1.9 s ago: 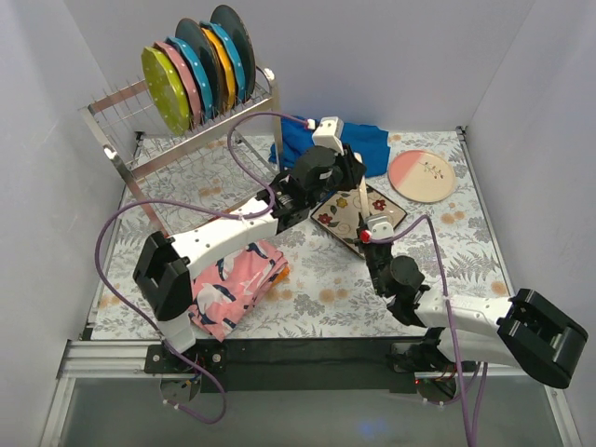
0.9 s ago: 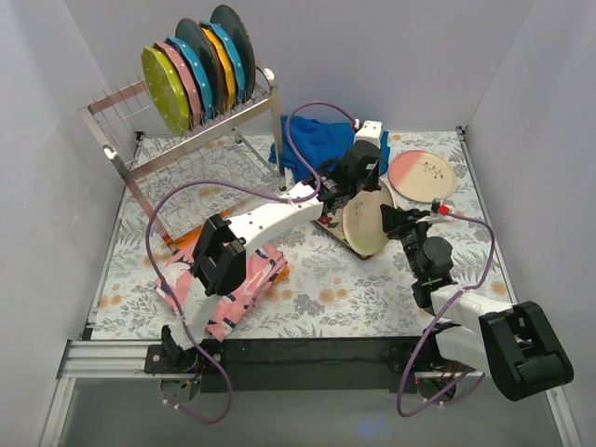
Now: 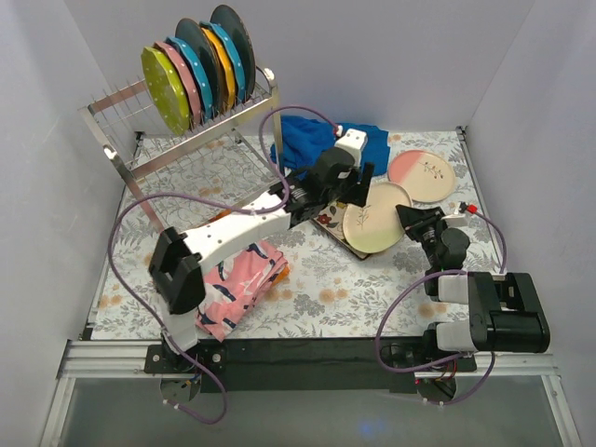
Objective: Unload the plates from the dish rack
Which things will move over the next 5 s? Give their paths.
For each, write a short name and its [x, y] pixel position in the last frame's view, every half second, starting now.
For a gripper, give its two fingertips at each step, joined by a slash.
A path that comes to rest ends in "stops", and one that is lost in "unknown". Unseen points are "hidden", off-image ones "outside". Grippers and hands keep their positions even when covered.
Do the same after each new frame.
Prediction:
cream and green plate with twig motif: [377, 217] [394, 193] [413, 175] [424, 175] stops
robot's left gripper: [342, 181]/[367, 189] [311, 217]/[334, 227] [311, 246]/[332, 263] [302, 253]/[322, 272] [302, 249]/[322, 267] [299, 248]/[320, 265] stops
robot's right gripper: [400, 204]/[401, 206] [418, 185]/[419, 188] [437, 170]/[437, 173] [450, 169]/[450, 172] [448, 178]/[448, 183] [450, 186]/[452, 195] [450, 199]/[454, 208] [444, 197]/[448, 204] [450, 190]/[452, 194] [446, 183]/[448, 186] [420, 200]/[420, 200]

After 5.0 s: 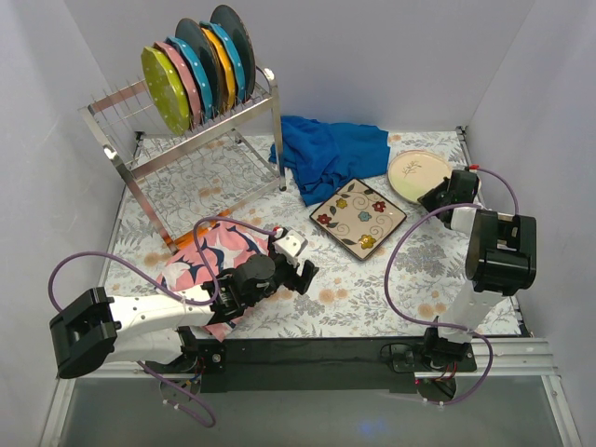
robot's left gripper: [297, 250]/[318, 267] [296, 250]/[318, 267] [296, 249]/[317, 266] [296, 249]/[318, 266] [296, 250]/[317, 267] [293, 247]/[317, 264] [285, 151]/[314, 156] [174, 83]/[194, 77] [158, 92]/[174, 85] [168, 98]/[180, 94] [172, 93]/[183, 91]
robot's right gripper: [420, 200]/[420, 200] [424, 195]/[424, 195] [416, 208]/[416, 208] [418, 208]/[418, 208] [418, 204]/[418, 204] [420, 185]/[422, 186] [359, 209]/[387, 208] [346, 228]/[368, 223] [342, 232]/[362, 226] stops

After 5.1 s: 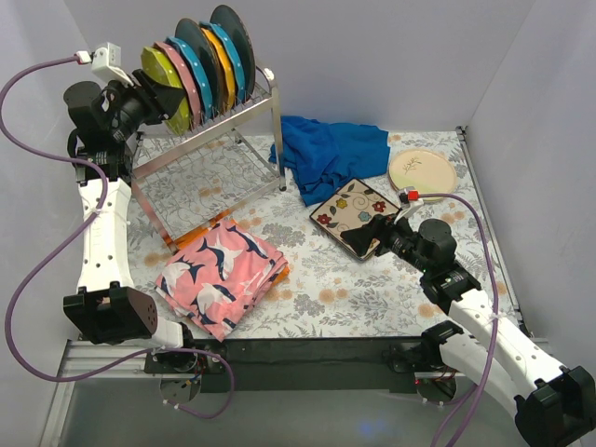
lime green polka-dot plate: [166, 90] [166, 90] [166, 90] [166, 90] [166, 90] [165, 90] [163, 91] [164, 84] [164, 78] [160, 72] [153, 69]
robot's left gripper: [171, 92]/[182, 90] [167, 82]/[177, 79] [169, 79]/[177, 77] [174, 76]/[176, 75] [172, 76]/[174, 75] [168, 76]/[171, 75] [165, 77]/[167, 76] [164, 75]/[167, 74] [161, 62]/[164, 61] [157, 53]/[160, 52] [154, 50]/[157, 49]

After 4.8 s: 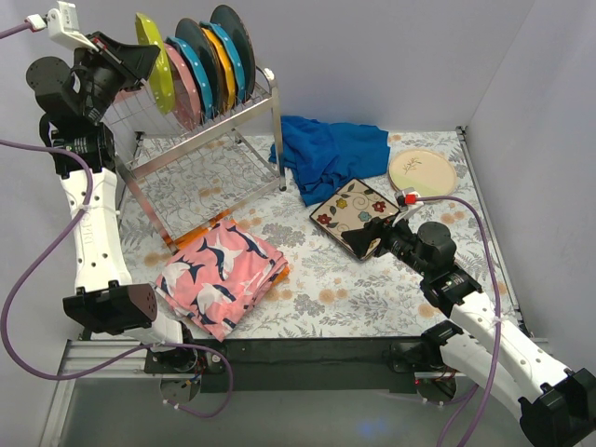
lime green polka-dot plate: [155, 63] [149, 79] [142, 78] [147, 80] [152, 82] [146, 89] [153, 105] [161, 115] [175, 128] [192, 143] [203, 154]
robot's left gripper: [154, 46]/[156, 45] [151, 60]/[154, 59] [145, 60]/[148, 59] [160, 51]/[164, 51] [167, 64]/[171, 65] [157, 70]/[162, 70] [162, 82]/[167, 83] [168, 101]/[172, 102] [182, 113]/[186, 114] [198, 129]/[201, 130] [209, 143]/[212, 144]
robot's right gripper: [342, 232]/[363, 224] [342, 232]/[363, 224] [342, 232]/[363, 223] [341, 231]/[363, 223] [339, 228]/[361, 220] [332, 225]/[352, 218] [329, 216]/[348, 210] [283, 171]/[299, 168] [245, 162]/[256, 162] [259, 149]/[268, 150] [283, 178]/[298, 180]

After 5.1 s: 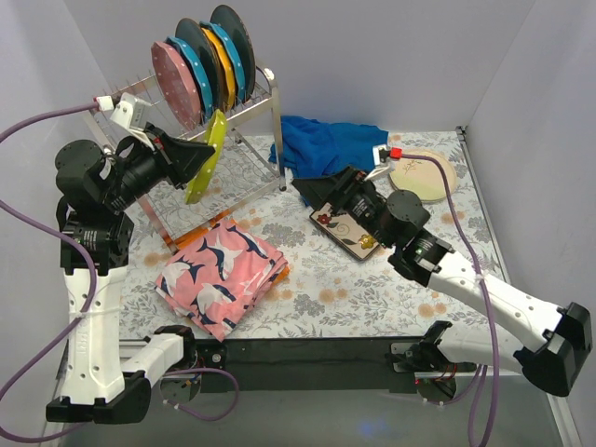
lime green polka-dot plate: [206, 156] [221, 160] [257, 168] [297, 202] [325, 254] [326, 281] [329, 289] stops
robot's left gripper: [210, 144]/[213, 146] [215, 145]/[218, 146] [274, 156]/[277, 157] [317, 199]/[320, 201] [348, 263]/[350, 266] [351, 297]/[353, 300] [357, 309]/[359, 312] [357, 308]/[361, 313] [350, 298]/[370, 319] [319, 255]/[342, 271] [265, 134]/[297, 138]
robot's right gripper: [294, 180]/[311, 182] [312, 179]/[335, 179] [318, 181]/[343, 181] [369, 187]/[395, 193] [389, 188]/[417, 194] [396, 187]/[426, 193] [406, 188]/[438, 193] [399, 192]/[430, 195] [385, 206]/[415, 207] [375, 217]/[404, 219] [362, 228]/[386, 228]

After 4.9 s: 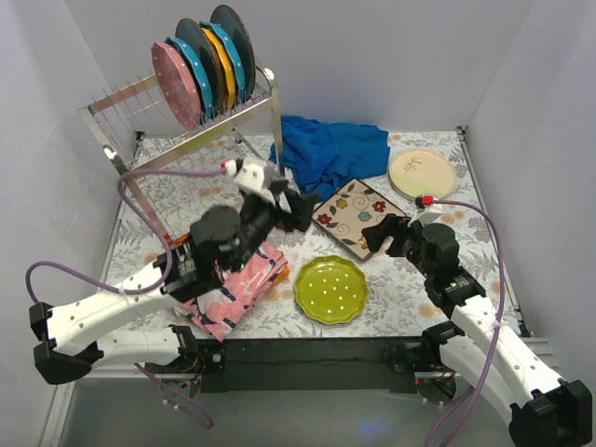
robot's left gripper: [287, 179]/[317, 189] [169, 40]/[196, 33] [163, 81]/[174, 74] [172, 75]/[181, 72] [186, 75]/[194, 74] [185, 75]/[193, 73] [187, 73]/[195, 71] [188, 69]/[191, 69] stops

